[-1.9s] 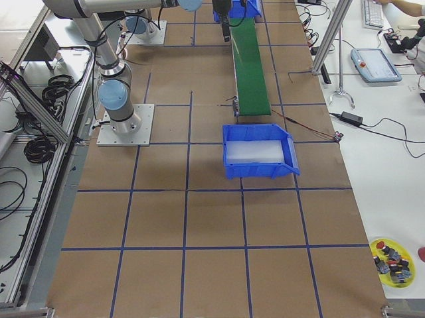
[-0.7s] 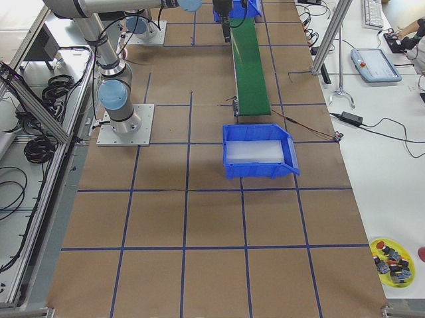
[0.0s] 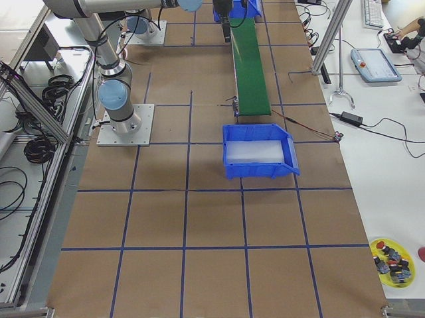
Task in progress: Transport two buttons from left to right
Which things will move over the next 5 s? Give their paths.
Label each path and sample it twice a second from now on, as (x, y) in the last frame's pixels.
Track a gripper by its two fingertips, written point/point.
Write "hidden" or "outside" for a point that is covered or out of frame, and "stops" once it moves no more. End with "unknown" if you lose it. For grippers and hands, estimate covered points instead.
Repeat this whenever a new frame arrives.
robot's left gripper: outside outside outside outside outside outside/(224, 2) (222, 1)/(223, 7) (222, 3)/(222, 10) (222, 5)/(223, 11) (222, 7)/(223, 11) (224, 3)/(225, 6)

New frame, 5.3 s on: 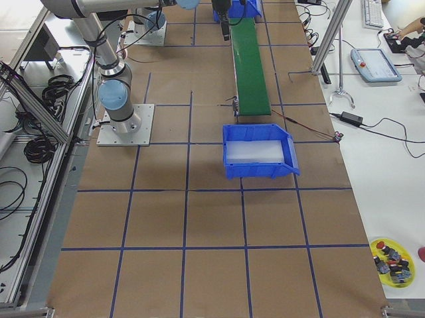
yellow-capped push button: hidden hidden hidden hidden (242, 14) (242, 21) (242, 28) (242, 31) (242, 34) (243, 36) (243, 38)
robot's left gripper: outside outside outside (237, 0)/(236, 4) (240, 16)/(239, 19) (240, 26)/(240, 30) (239, 29)/(239, 33) (243, 13)/(243, 22) outside/(246, 6) outside outside

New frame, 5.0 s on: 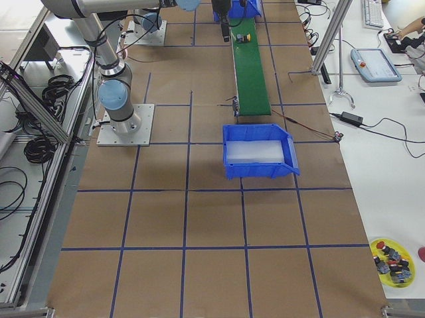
yellow-capped push button: (243, 38) (243, 41) (244, 43) (244, 45) (245, 47) (245, 49) (245, 52) (246, 54) (246, 57) (246, 59) (247, 62)
robot's left gripper: outside outside outside/(237, 4) (237, 4)/(237, 10) (239, 6)/(238, 11) (240, 7)/(240, 10) outside outside outside outside outside/(242, 1)

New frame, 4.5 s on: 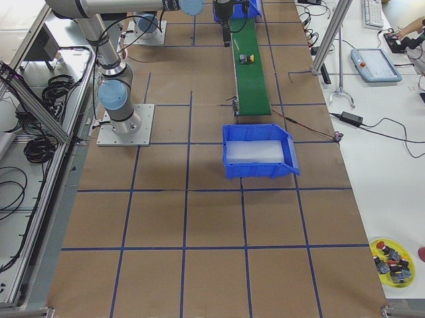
yellow-capped push button: (246, 59) (247, 62) (247, 64) (248, 67) (248, 69) (249, 72) (249, 75) (249, 78) (250, 81) (251, 84) (258, 95)
robot's left gripper: outside outside/(242, 1) (239, 7)/(240, 10) (238, 17)/(239, 20) (239, 20)/(239, 24) (240, 20)/(241, 25) (242, 13)/(243, 21) (239, 6)/(240, 13) outside/(229, 2) outside outside
robot's right gripper: (226, 33)/(227, 47) (226, 34)/(227, 47) (227, 38)/(228, 51) (233, 47)/(234, 60) (244, 52)/(245, 65) (246, 54)/(247, 67) (248, 57)/(249, 70) (253, 63)/(254, 76) (253, 73)/(254, 85) (250, 81)/(251, 92) (250, 85)/(250, 91)

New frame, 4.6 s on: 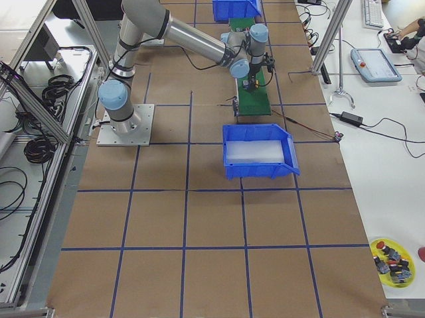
yellow-capped push button: (251, 84) (259, 98) (268, 112) (273, 126) (261, 140) (251, 150) (244, 153) stops
red-capped push button: (242, 31) (242, 33) (243, 35) (243, 37) (243, 40) (244, 42) (244, 45) (245, 47) (245, 50) (245, 52) (245, 55)
robot's right gripper: (249, 81)/(250, 93) (250, 85)/(251, 91) (265, 91)/(266, 97) (273, 128)/(275, 135) (260, 146)/(261, 154) (248, 150)/(249, 158) (241, 154)/(242, 161) (243, 148)/(244, 163) (251, 137)/(253, 153) (261, 107)/(264, 122) (258, 78)/(258, 91)

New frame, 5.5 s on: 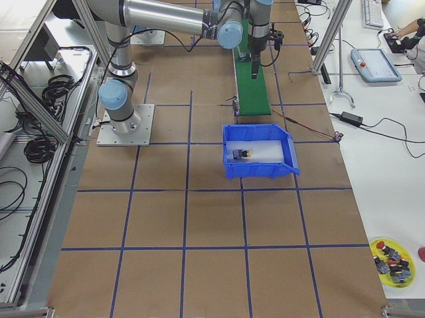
red-capped push button: (246, 57) (246, 59) (246, 62) (247, 64) (247, 66) (247, 69) (248, 72) (248, 74) (249, 77) (249, 79) (249, 81)
robot's right gripper: (255, 66)/(254, 79) (252, 61)/(251, 73) (251, 60)/(251, 72) (252, 61)/(251, 73) (253, 62)/(253, 74) (255, 64)/(255, 76) (256, 67)/(256, 79) (255, 67)/(255, 80) (252, 70)/(252, 83) (250, 72)/(250, 85) (248, 76)/(248, 88)

